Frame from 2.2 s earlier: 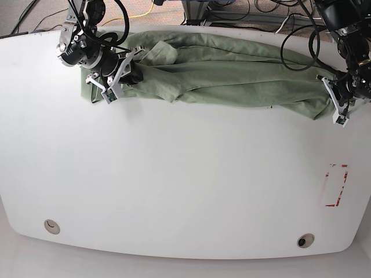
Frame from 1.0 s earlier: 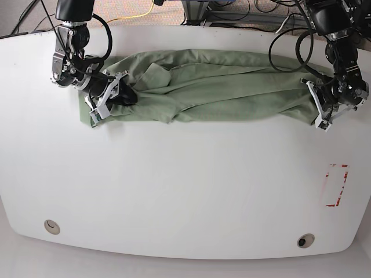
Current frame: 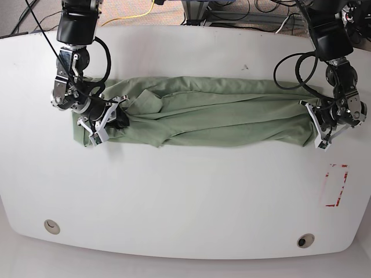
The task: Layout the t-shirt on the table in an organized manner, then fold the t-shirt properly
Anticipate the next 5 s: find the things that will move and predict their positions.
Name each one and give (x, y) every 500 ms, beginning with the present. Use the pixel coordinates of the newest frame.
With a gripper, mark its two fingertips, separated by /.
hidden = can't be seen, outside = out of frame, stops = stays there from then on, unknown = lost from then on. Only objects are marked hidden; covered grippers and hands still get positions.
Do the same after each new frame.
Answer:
green t-shirt: (196, 112) (196, 112) (197, 112) (197, 112) (197, 112) (197, 112) (197, 112) (197, 112) (197, 112) (197, 112) (190, 116)
robot's left gripper: (313, 123)/(312, 123) (320, 128)/(317, 126) (336, 130)/(324, 125) (340, 128)/(322, 122) (341, 128)/(314, 121) (344, 115)/(320, 112) (337, 113)/(314, 112) (317, 123)/(295, 122) (300, 123)/(289, 122) (296, 123)/(295, 122) (262, 135)/(260, 134)

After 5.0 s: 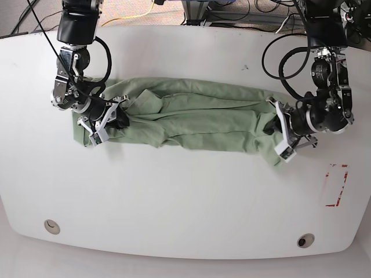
green t-shirt: (190, 116) (177, 115) (170, 115) (169, 114) (163, 114) stops
robot's left gripper: (262, 135)/(260, 134) (221, 132)/(220, 130) (205, 132)/(204, 131) (208, 136)/(201, 127) (192, 139)/(176, 118) (199, 146)/(181, 123) (223, 151)/(204, 129) (213, 138)/(200, 122) (188, 122)/(178, 104) (173, 131)/(163, 111) (219, 155)/(205, 140)

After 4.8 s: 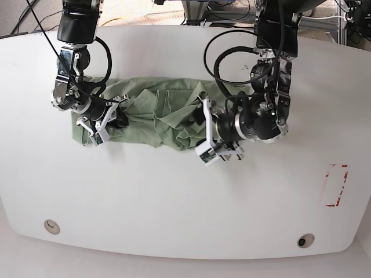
robot's left gripper: (197, 148)/(184, 130) (217, 146)/(203, 131) (175, 118)/(167, 99) (181, 144)/(169, 125) (226, 147)/(212, 134) (224, 130)/(222, 129) (228, 128)/(227, 128) (228, 125)/(228, 125) (226, 123)/(226, 123) stops
robot's right gripper: (123, 124)/(120, 125) (125, 124)/(122, 125) (126, 124)/(123, 125) (125, 125)/(122, 126) (125, 125)/(122, 126) (125, 125)/(122, 126) (125, 125)/(122, 126) (123, 125)/(118, 127) (104, 141)/(74, 147) (86, 119)/(65, 115) (89, 111)/(69, 106)

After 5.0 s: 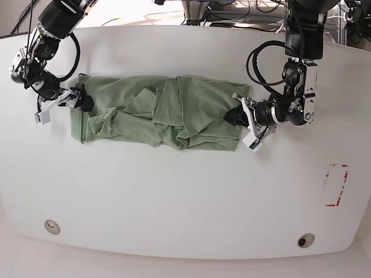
green t-shirt: (161, 112) (162, 112) (162, 112) (160, 112) (158, 111) (156, 107) (153, 105) (152, 107) (153, 108) (155, 107) (161, 105)
robot's left gripper: (229, 123)/(229, 123) (228, 123)/(228, 123) (225, 121)/(225, 121) (225, 121)/(225, 121) (221, 119)/(221, 119) (198, 113)/(198, 113) (191, 115)/(190, 115) (187, 116)/(187, 116) (184, 119)/(184, 119) (183, 119)/(183, 119) (186, 116)/(186, 116)
robot's right gripper: (89, 111)/(69, 106) (113, 114)/(93, 112) (114, 120)/(96, 118) (103, 119)/(102, 119) (94, 115)/(93, 115) (116, 117)/(114, 118) (141, 111)/(140, 112) (158, 114)/(156, 115) (164, 117)/(162, 118) (168, 115)/(166, 116) (193, 94)/(167, 117)

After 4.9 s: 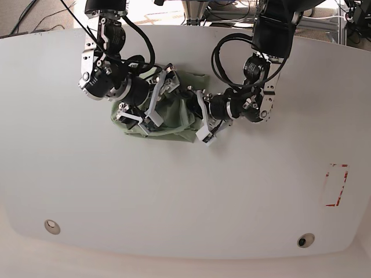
green t-shirt: (159, 105) (166, 106) (172, 108) (172, 108) (172, 108) (172, 108) (172, 108) (172, 108) (175, 108) (183, 109) (186, 109)
robot's left gripper: (184, 116)/(184, 116) (194, 121)/(194, 121) (202, 129)/(202, 129) (232, 147)/(232, 147) (280, 157)/(280, 157) (290, 145)/(290, 145) (289, 140)/(289, 140) (289, 140)/(289, 140) (289, 139)/(289, 139) (282, 133)/(282, 133) (272, 127)/(272, 127)
robot's right gripper: (191, 95)/(166, 116) (197, 91)/(172, 118) (185, 97)/(162, 122) (176, 102)/(152, 128) (186, 89)/(165, 117) (204, 77)/(187, 108) (196, 87)/(185, 105) (190, 95)/(189, 97) (203, 99)/(202, 101) (217, 113)/(216, 115) (218, 116)/(217, 117)

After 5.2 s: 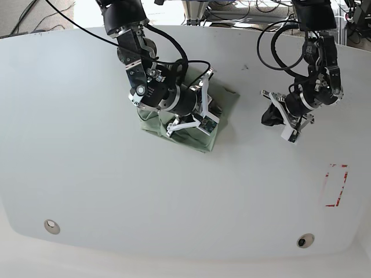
robot's left gripper: (264, 127)/(264, 127) (246, 128)/(246, 128) (230, 128)/(230, 128) (228, 124)/(228, 124) (228, 120)/(228, 120) (233, 117)/(233, 117) (258, 127)/(258, 127) (276, 139)/(276, 139) (276, 138)/(276, 138) (271, 136)/(271, 136) (264, 131)/(264, 131)
robot's right gripper: (218, 115)/(217, 117) (218, 116)/(217, 117) (218, 115)/(217, 117) (232, 110)/(230, 111) (234, 110)/(233, 112) (239, 110)/(231, 122) (243, 109)/(228, 132) (204, 110)/(188, 132) (194, 86)/(178, 108) (199, 82)/(183, 104) (205, 82)/(190, 104)

